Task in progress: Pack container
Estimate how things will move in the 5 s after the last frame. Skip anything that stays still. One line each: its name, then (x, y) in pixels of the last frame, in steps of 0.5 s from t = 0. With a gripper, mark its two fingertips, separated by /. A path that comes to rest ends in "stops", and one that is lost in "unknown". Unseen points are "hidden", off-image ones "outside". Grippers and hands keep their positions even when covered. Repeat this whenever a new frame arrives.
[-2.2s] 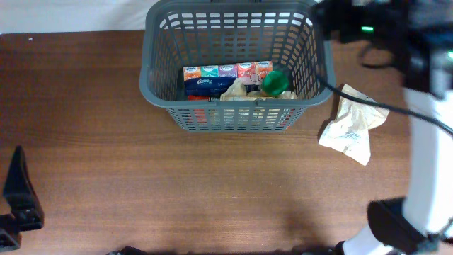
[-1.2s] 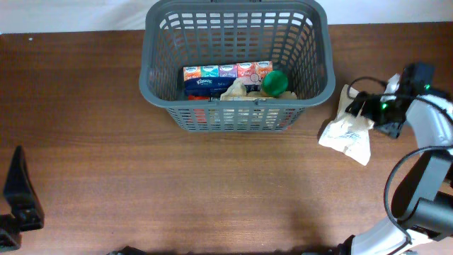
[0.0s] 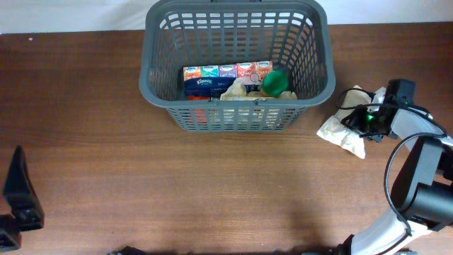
beige paper pouch: (351, 121) (373, 92) (358, 43) (270, 45) (232, 58) (210, 73) (203, 79) stops
robot's right gripper: (345, 124)/(353, 129) (359, 101)/(365, 105) (375, 28)/(384, 28) (249, 54)/(256, 52) (220, 72)/(226, 71) (205, 72)/(231, 67) (320, 6)/(348, 14) (398, 36)/(431, 46) (448, 76)/outside (404, 186)/outside (363, 130)/(400, 140)

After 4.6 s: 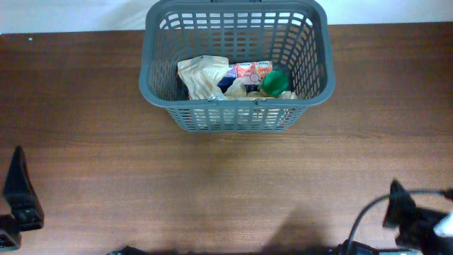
robot's left gripper: outside/(23, 147) outside/(23, 147) outside/(23, 147) outside/(23, 147) outside/(23, 147) outside/(23, 147) outside/(23, 147) outside/(23, 147) outside/(23, 147) outside/(36, 138) (54, 126)/(118, 126)
robot's right gripper: (397, 178)/(451, 189) (357, 130)/(388, 144) (354, 134)/(381, 153) (339, 144)/(382, 137) (324, 173)/(362, 164) (316, 178)/(351, 167) stops

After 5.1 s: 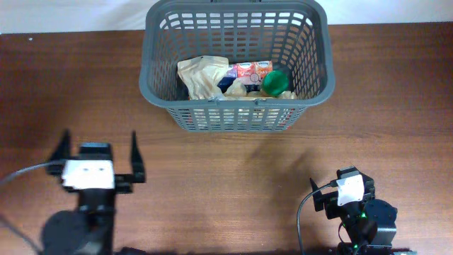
robot's left gripper: (75, 131)/(132, 131) (121, 146)/(164, 151) (130, 150)/(170, 156) (134, 154)/(172, 160) (128, 160)/(166, 163) (110, 159)/(150, 157) stops

